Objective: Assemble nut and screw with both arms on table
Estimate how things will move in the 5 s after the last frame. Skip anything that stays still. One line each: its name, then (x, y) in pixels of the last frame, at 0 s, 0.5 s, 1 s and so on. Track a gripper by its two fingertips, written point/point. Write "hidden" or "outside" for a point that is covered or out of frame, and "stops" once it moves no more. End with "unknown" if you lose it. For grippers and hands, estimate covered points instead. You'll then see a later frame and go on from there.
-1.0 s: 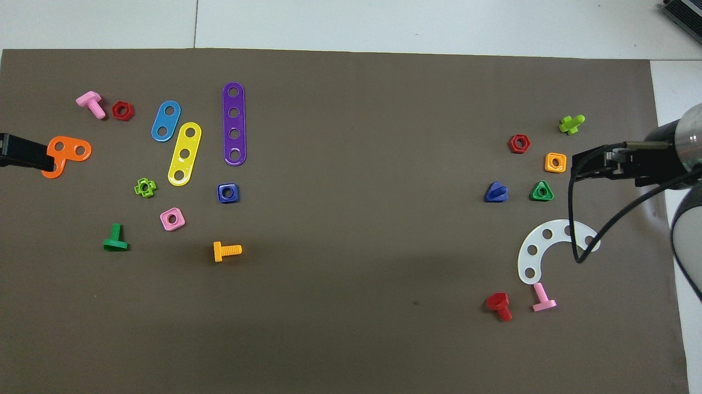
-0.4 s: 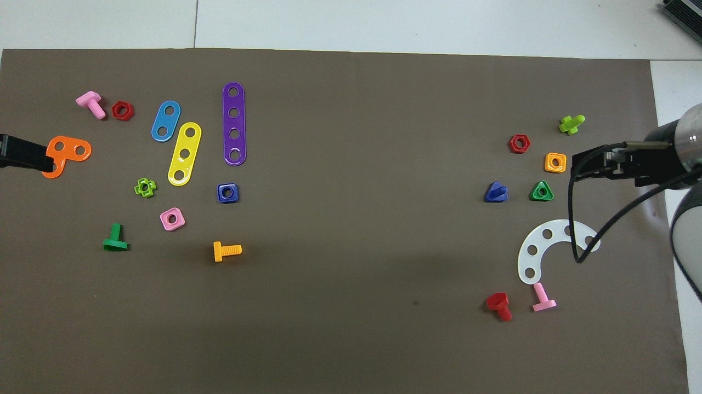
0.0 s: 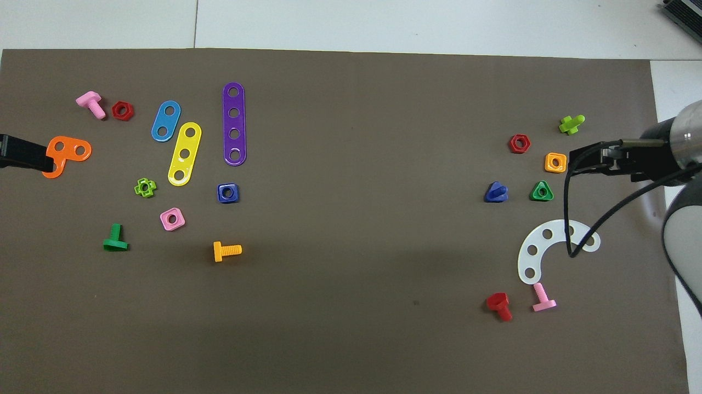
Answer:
blue square nut: (228, 193) (228, 193) (228, 193) (228, 193) (228, 193) (228, 193) (226, 194) (221, 182) (230, 176) (244, 177) (279, 182)
blue screw: (496, 193) (496, 193) (496, 193) (496, 193) (496, 193) (496, 193) (464, 191) (410, 195) (378, 199) hidden hidden
robot's left gripper: (43, 164)/outside (80, 178)/(22, 178) (158, 180)/(109, 183) (230, 179)/(192, 185) (243, 184)/(212, 190) (240, 187)/(209, 191) (234, 190)/(216, 192) (227, 174)/(207, 176) (238, 170)/(218, 173) (251, 169)/(231, 174) (291, 170)/(272, 178)
robot's right gripper: (628, 172)/(570, 168) (589, 176)/(541, 173) (549, 180)/(512, 177) (519, 184)/(489, 183) (514, 189)/(490, 189) (506, 190)/(497, 190) (482, 187)/(475, 187) (405, 195)/(397, 193) (367, 203)/(360, 201) (363, 210)/(350, 208) (408, 190)/(369, 177)

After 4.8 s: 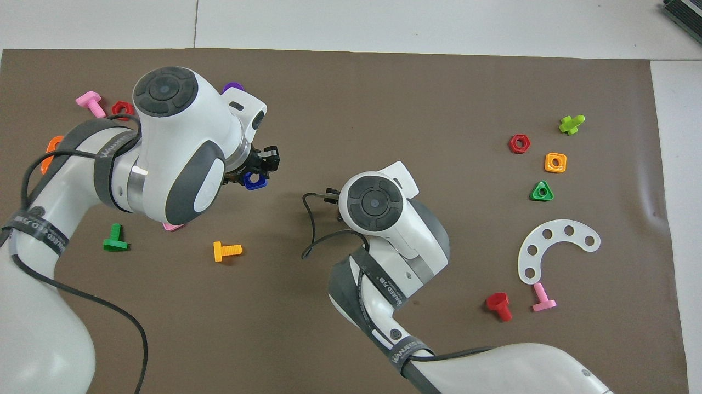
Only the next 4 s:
blue square nut: (254, 180) (305, 184) hidden hidden (350, 214) stops
robot's left gripper: (264, 172)/(244, 178) (333, 184)/(314, 192) (358, 197)/(340, 205) (360, 207)/(342, 214) (359, 204)/(335, 214) (338, 171)/(299, 186) (206, 158)/(159, 168) (96, 169)/(41, 172) (67, 157)/(5, 161)
robot's right gripper: (377, 205)/(348, 198) (463, 170)/(421, 158) (563, 161)/(514, 151) (618, 160)/(562, 153) (632, 172)/(574, 171) (630, 179)/(572, 180) (630, 179)/(571, 180) (626, 175)/(567, 176) (626, 175)/(567, 176)

